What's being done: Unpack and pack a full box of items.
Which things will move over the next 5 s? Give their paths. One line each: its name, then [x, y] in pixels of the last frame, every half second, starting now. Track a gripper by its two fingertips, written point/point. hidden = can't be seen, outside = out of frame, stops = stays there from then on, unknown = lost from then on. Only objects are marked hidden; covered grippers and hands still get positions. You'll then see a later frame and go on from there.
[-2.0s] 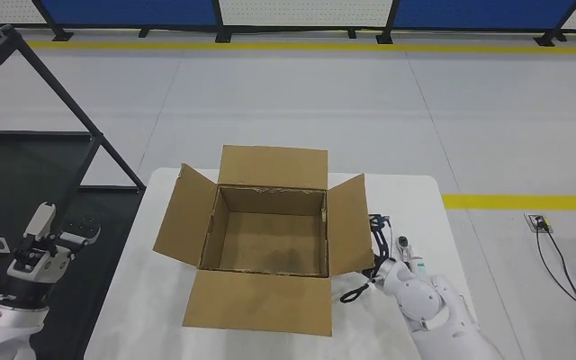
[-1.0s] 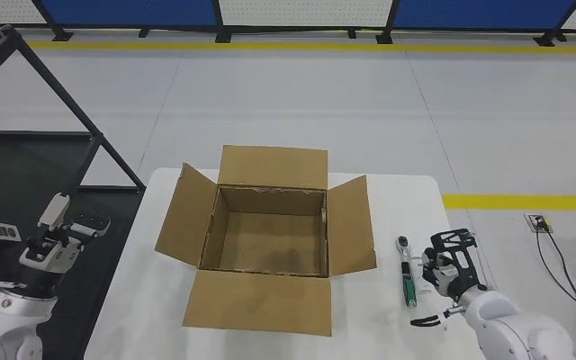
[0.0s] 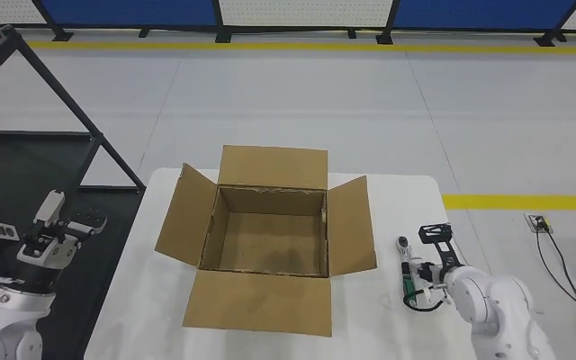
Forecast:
white glue bottle: [419, 270] [420, 268] [421, 262] [422, 240] [373, 232] [318, 238] [292, 242] [266, 237] hidden hidden hidden
robot's left gripper: [96, 211]/[54, 192] [99, 209]/[59, 189] [98, 209]/[58, 190] [95, 210]/[54, 191] [75, 216]/[23, 201] [66, 226]/[8, 214] [92, 222]/[48, 207] [86, 225]/[38, 213] [82, 231]/[32, 220] [79, 229]/[28, 218] [79, 226]/[28, 213]
robot's right gripper: [408, 266]/[452, 262] [409, 271]/[445, 267] [413, 273]/[438, 269] [418, 257]/[432, 255] [377, 232]/[393, 223] [298, 253]/[312, 240] [293, 253]/[307, 240] [248, 233]/[258, 220] [265, 234]/[274, 224] [265, 246]/[281, 229] [253, 238]/[271, 219]

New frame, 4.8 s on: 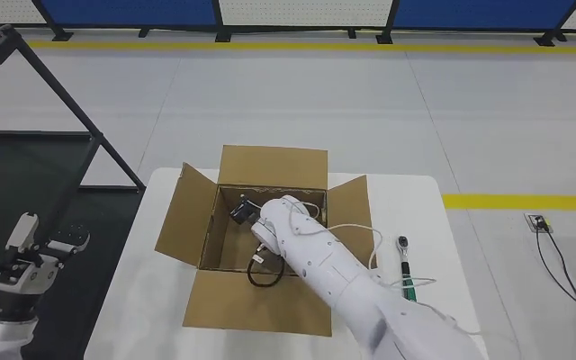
green-handled ratchet wrench: [407, 272] [407, 272] [407, 272] [407, 272] [407, 272] [407, 272] [407, 272] [407, 272] [407, 269] [387, 251] [352, 225]
robot's left gripper: [78, 227]/[26, 216] [83, 221]/[34, 207] [94, 216]/[49, 200] [105, 217]/[64, 201] [117, 213]/[81, 196] [125, 210]/[92, 193] [126, 210]/[93, 193] [122, 212]/[88, 196] [121, 213]/[86, 197] [120, 211]/[86, 195] [115, 213]/[76, 197]
robot's right gripper: [264, 245]/[280, 228] [239, 223]/[258, 204] [222, 216]/[250, 190] [323, 192]/[393, 165] [394, 217]/[458, 213] [383, 254]/[431, 251] [392, 259]/[418, 259] [393, 258]/[414, 258] [401, 259]/[407, 259] [406, 233]/[407, 233] [377, 194]/[379, 193]

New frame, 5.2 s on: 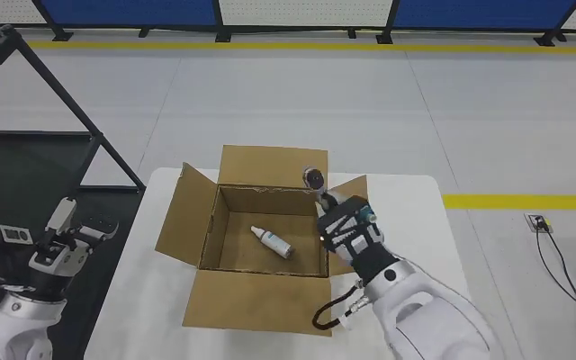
white glue bottle: [273, 242] hidden [273, 242] [273, 242] [271, 243] [265, 247] [259, 250] stops
green-handled ratchet wrench: [337, 215] [275, 226] hidden hidden [289, 241] stops
robot's left gripper: [108, 215]/[66, 200] [97, 218]/[50, 204] [90, 222]/[41, 208] [93, 221]/[45, 207] [90, 223]/[42, 209] [96, 220]/[52, 205] [123, 228]/[97, 210] [159, 236]/[150, 224] [188, 237]/[189, 228] [217, 239]/[227, 232] [221, 244]/[233, 237]
robot's right gripper: [320, 199]/[322, 198] [229, 214]/[230, 212] [251, 218]/[252, 216] [271, 223]/[272, 221] [272, 234]/[279, 221] [258, 224]/[267, 210] [231, 210]/[243, 193] [242, 247]/[280, 194] [281, 223]/[331, 178] [306, 216]/[353, 182] [336, 206]/[381, 200]

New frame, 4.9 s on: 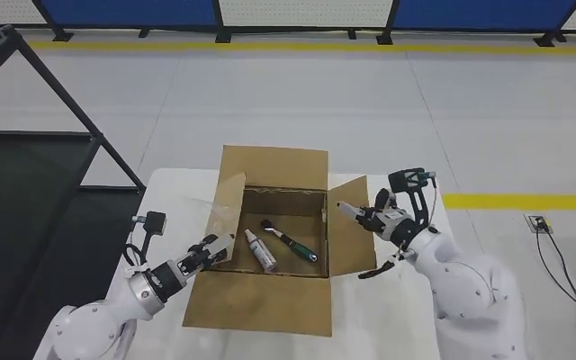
robot's left gripper: [220, 242]/[231, 235] [227, 250]/[241, 245] [228, 252]/[242, 245] [227, 253]/[242, 244] [231, 262]/[248, 252] [228, 250]/[242, 239] [198, 239]/[202, 223] [133, 227]/[108, 198] [136, 233]/[112, 199] [159, 213]/[145, 167] [177, 210]/[174, 164]
robot's right gripper: [336, 205]/[380, 195] [314, 233]/[346, 213] [261, 250]/[289, 226] [256, 248]/[279, 228] [238, 227]/[261, 219] [238, 215]/[260, 205] [241, 211]/[269, 206] [234, 204]/[264, 207] [234, 193]/[264, 200] [233, 197]/[255, 201] [236, 193]/[256, 197]

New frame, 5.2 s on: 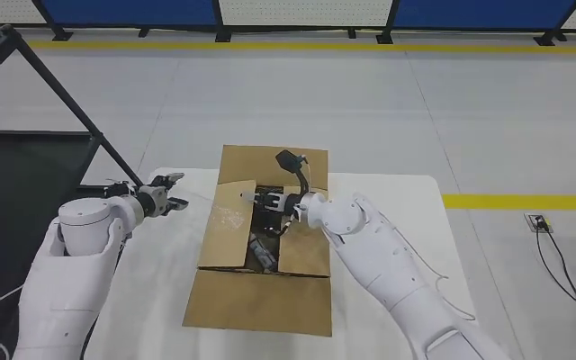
clear tape strip: [205, 205] [207, 205] [208, 202] [206, 205] [205, 210] [204, 215] [205, 216] [205, 216] [202, 208] [192, 209] [188, 211]
robot's left gripper: [182, 204]/[181, 169] [185, 187]/[185, 186] [179, 186]/[179, 185] [172, 212]/[165, 189] [175, 215]/[156, 168] [183, 215]/[168, 168] [186, 205]/[175, 172] [175, 190]/[175, 189] [163, 190]/[163, 190] [145, 193]/[144, 193] [135, 200]/[134, 199]
robot's right gripper: [239, 194]/[254, 197] [246, 195]/[246, 195] [247, 191]/[248, 191] [246, 195]/[247, 196] [245, 199]/[246, 199] [244, 202]/[244, 202] [244, 202]/[244, 202] [243, 200]/[243, 200] [249, 190]/[249, 190] [254, 187]/[254, 187] [260, 190]/[260, 190]

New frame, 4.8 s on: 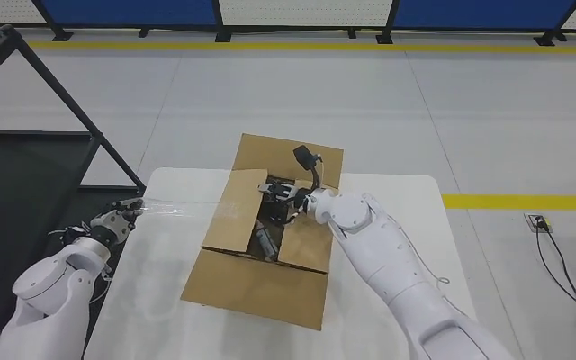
brown cardboard box: [274, 229] [276, 235] [279, 238] stops
white glue bottle: [265, 240] [269, 247] [272, 251] [274, 253] [274, 253] [274, 253] [274, 253] hidden hidden hidden [274, 253]
green-handled ratchet wrench: [295, 235] [299, 239] [301, 242] [302, 244] [302, 244] [302, 244] hidden hidden hidden hidden hidden
clear tape strip: [188, 209] [187, 215] [186, 218] [183, 217] [181, 212] [179, 211] [179, 211] [180, 211] [181, 213] [181, 214] [181, 218]
robot's left gripper: [137, 198]/[137, 198] [135, 201]/[135, 201] [130, 204]/[129, 204] [133, 206]/[131, 204] [144, 227]/[114, 189] [148, 227]/[119, 187] [148, 227]/[119, 187] [151, 228]/[122, 188] stops
robot's right gripper: [258, 185]/[259, 186] [261, 194]/[262, 195] [264, 198]/[264, 198] [263, 199]/[266, 201] [261, 199]/[265, 200] [255, 184]/[284, 184] [230, 225]/[261, 201] [188, 261]/[221, 208] [182, 256]/[218, 209] [178, 252]/[215, 209] [181, 247]/[215, 210]

